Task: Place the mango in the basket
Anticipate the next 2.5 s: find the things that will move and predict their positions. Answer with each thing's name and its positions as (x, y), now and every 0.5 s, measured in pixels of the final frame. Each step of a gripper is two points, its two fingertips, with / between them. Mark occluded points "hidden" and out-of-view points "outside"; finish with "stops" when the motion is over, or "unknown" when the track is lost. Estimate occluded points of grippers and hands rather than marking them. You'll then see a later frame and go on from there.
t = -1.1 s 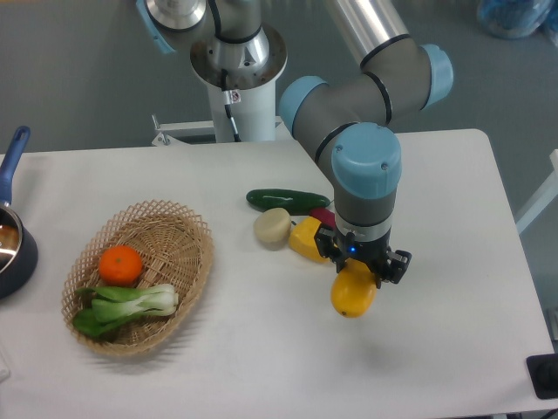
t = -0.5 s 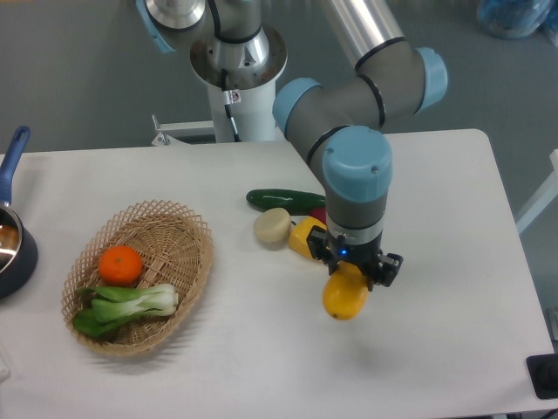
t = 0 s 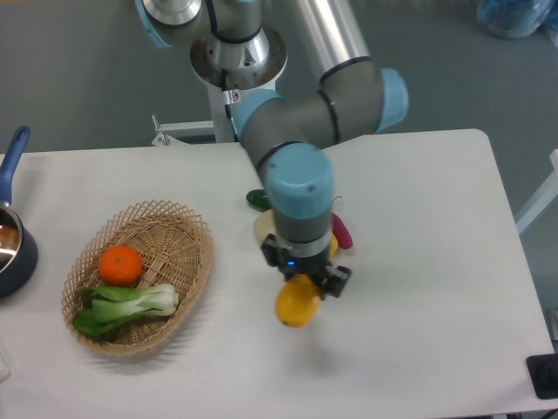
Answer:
yellow mango: (299, 297) (214, 284) (181, 250) (171, 256) stops
gripper: (324, 291)/(311, 285) (229, 289)/(219, 281) (201, 256)/(193, 246) (195, 262)/(174, 228) (226, 267)/(195, 238) (322, 258)/(279, 236)

